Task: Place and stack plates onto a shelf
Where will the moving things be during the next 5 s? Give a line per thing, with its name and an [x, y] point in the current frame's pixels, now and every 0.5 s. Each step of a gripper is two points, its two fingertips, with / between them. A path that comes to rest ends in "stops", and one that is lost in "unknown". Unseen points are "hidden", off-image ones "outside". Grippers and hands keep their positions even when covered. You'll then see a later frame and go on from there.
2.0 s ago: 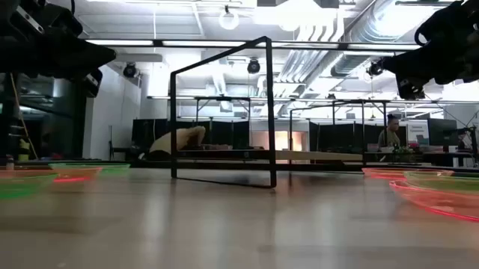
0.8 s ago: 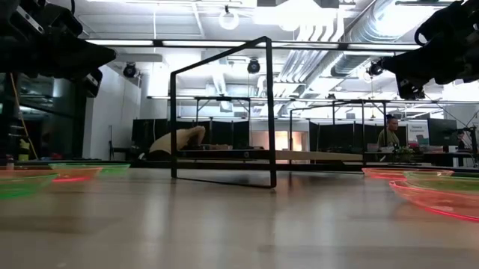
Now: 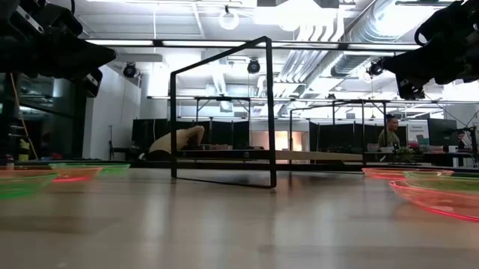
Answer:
robot's right gripper: [384, 67]/[384, 67] [384, 67]/[384, 67] [384, 67]/[384, 67] [384, 67]/[384, 67] [382, 59]/[382, 59] [380, 24]/[380, 24] [356, 42]/[356, 42] [379, 79]/[379, 79] [393, 105]/[393, 105] [404, 121]/[404, 121] [417, 125]/[419, 125]

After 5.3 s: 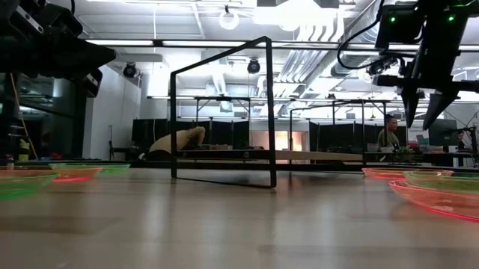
orange plastic plate: [407, 174] [407, 174] [407, 174] [407, 174] [407, 174] [407, 174] [404, 173] [400, 168] [397, 164] [391, 167] [388, 169]
robot's right gripper: [411, 128]/[424, 129] [418, 143]/[436, 142] [431, 154]/[452, 153] [441, 159]/[462, 158] [430, 171]/[450, 170] [434, 176]/[453, 174] [443, 177]/[447, 177] [448, 159]/[448, 159] [442, 151]/[442, 151] [441, 140]/[441, 140] [442, 136]/[442, 136]

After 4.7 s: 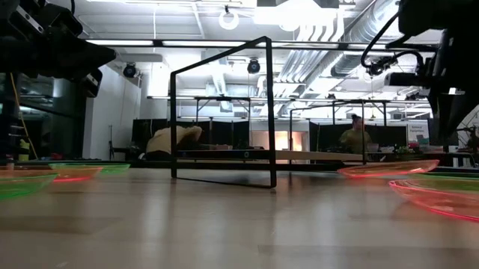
orange plastic plate: [388, 169] [388, 169] [388, 169] [383, 165] [379, 173] [378, 177] stops
green plastic plate: [458, 182] [458, 182] [458, 182] [461, 182] [470, 183] stops
robot's right gripper: [441, 136]/[441, 136] [436, 137]/[438, 137] [417, 155]/[439, 158] [414, 174]/[435, 179] [405, 172]/[426, 177] [411, 182]/[425, 186] [433, 175]/[433, 175] [434, 144]/[434, 144] [419, 152]/[421, 153] [409, 166]/[426, 172] [403, 176]/[420, 182]

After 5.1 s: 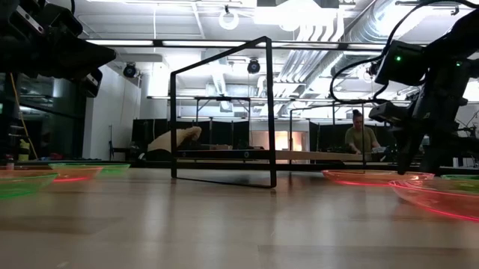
orange plastic plate: [379, 178] [380, 175] [381, 173] [379, 181] [379, 181] [379, 181] [379, 181] [385, 183] [392, 124] [333, 80] [310, 118]
orange plastic dish: [458, 200] [458, 200] [458, 200] [458, 200] [458, 200] [458, 200] [458, 200] [462, 200] [471, 199] stops
robot's right gripper: [403, 176]/[419, 182] [404, 177]/[420, 183] [423, 181]/[423, 181] [429, 155]/[429, 155] [406, 158]/[411, 162] [390, 158]/[405, 170] [395, 177]/[411, 189] [412, 190]/[412, 190] [425, 140]/[425, 140] [373, 78]/[373, 78] [331, 126]/[331, 126]

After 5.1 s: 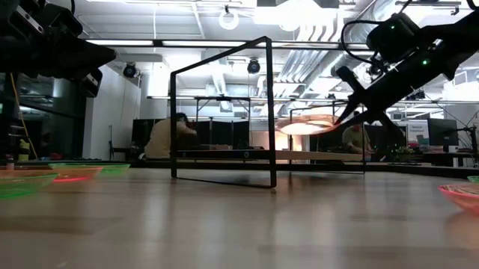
orange plastic plate: [309, 126] [318, 140] [317, 144] [315, 148] stops
robot's right gripper: [334, 127]/[334, 127] [339, 142]/[339, 142] [339, 145]/[339, 145] [334, 142]/[342, 149] [330, 122]/[342, 133] [324, 110]/[327, 112] [314, 133]/[314, 133] [317, 150]/[317, 150] [315, 153]/[315, 153] [319, 142]/[319, 142] [395, 124]/[395, 124]

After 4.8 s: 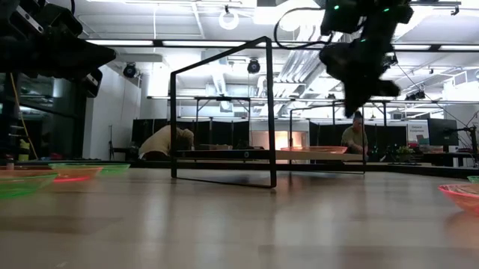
green plastic plate: [478, 182] [477, 182] [466, 182] [424, 183] [424, 183] [423, 183] [423, 181] [424, 170] [413, 146] [367, 119] [306, 120]
robot's right gripper: [349, 116]/[349, 116] outside outside [389, 167]/[389, 167] [463, 144]/[463, 144] outside [463, 180]/outside outside [461, 140]/[461, 140] [411, 98]/[411, 98] [342, 115]/[342, 115]

